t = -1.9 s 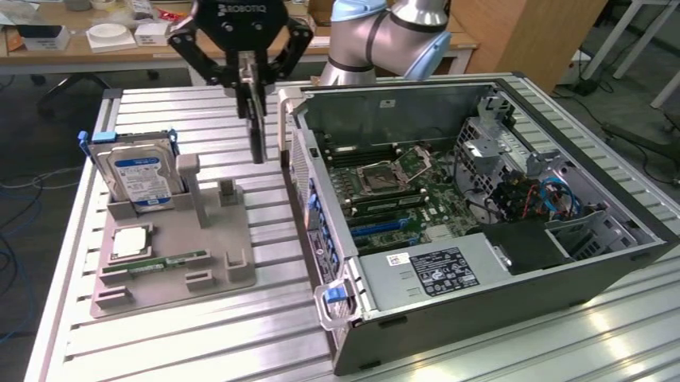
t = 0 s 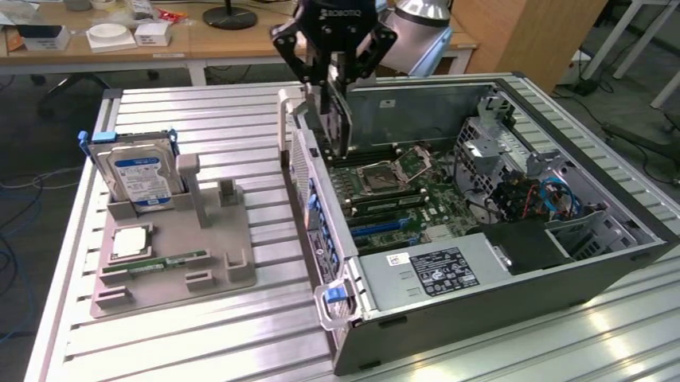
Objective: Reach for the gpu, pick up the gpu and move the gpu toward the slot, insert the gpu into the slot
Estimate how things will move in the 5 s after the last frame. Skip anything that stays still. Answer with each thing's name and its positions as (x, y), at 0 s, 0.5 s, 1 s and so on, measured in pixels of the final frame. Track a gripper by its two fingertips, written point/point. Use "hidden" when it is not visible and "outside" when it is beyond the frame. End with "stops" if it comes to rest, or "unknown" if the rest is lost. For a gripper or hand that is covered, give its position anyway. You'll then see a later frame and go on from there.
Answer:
graphics card: (337, 111) (353, 111) (369, 110) (386, 109) (402, 108) (419, 107) (430, 107) (441, 106) (452, 105) stops
gripper: (331, 112)/(318, 113) (349, 112)/(336, 113) (366, 111)/(353, 113) (382, 111)/(370, 113) (398, 111)/(386, 112) (413, 111)/(402, 112) (428, 110)/(417, 111) (443, 109)/(432, 111) (455, 109)/(444, 110) stops

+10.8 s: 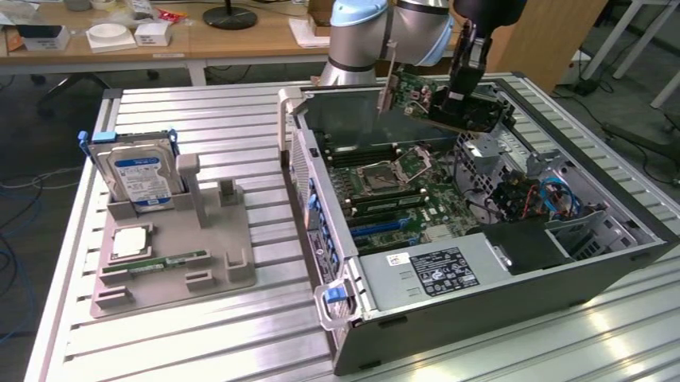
graphics card: (442, 105) (441, 105) (440, 106) (440, 106) (439, 107) (439, 108) (438, 110) (436, 113) (434, 118) (435, 135) (426, 144)
gripper: (449, 105)/(448, 112) (448, 105)/(448, 112) (447, 105)/(448, 112) (446, 106)/(448, 113) (445, 106)/(448, 114) (444, 107)/(448, 115) (443, 109)/(448, 116) (441, 112)/(446, 119) (439, 117)/(444, 124) (441, 132)/(447, 139) (432, 144)/(437, 151)

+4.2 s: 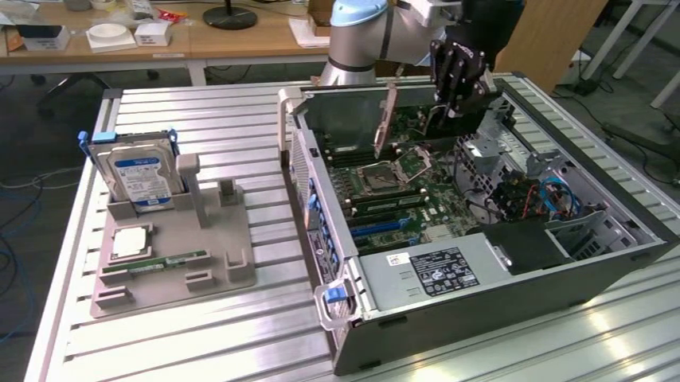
graphics card: (433, 120) (431, 139) (422, 146) (414, 150) (411, 152) (410, 156) (410, 160) (409, 166) (407, 172) (404, 176) (402, 181)
gripper: (438, 119)/(444, 126) (437, 141)/(442, 149) (430, 145)/(435, 153) (420, 148)/(425, 156) (416, 152)/(420, 159) (416, 156)/(420, 163) (415, 160)/(420, 168) (417, 166)/(422, 174) (412, 171)/(416, 179) (409, 175)/(413, 183) (405, 180)/(409, 188)

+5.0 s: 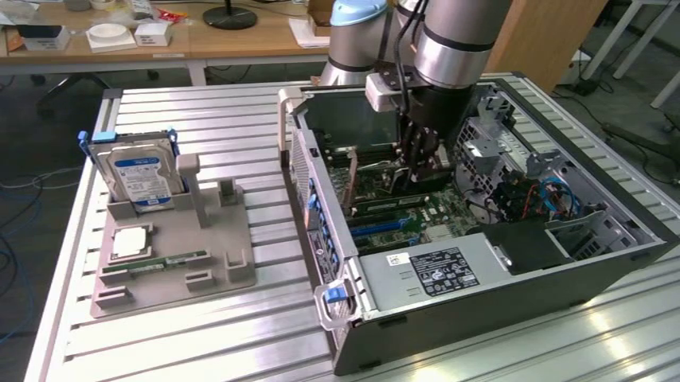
graphics card: (402, 181) (401, 184) (400, 185) (399, 186) (396, 189) (394, 192) (393, 195) (391, 197) (390, 199) stops
gripper: (405, 180)/(409, 188) (404, 182)/(409, 190) (404, 183)/(409, 191) (404, 183)/(409, 191) (404, 187)/(408, 195) (399, 190)/(403, 198) (398, 194)/(402, 202) (397, 197)/(401, 205) stops

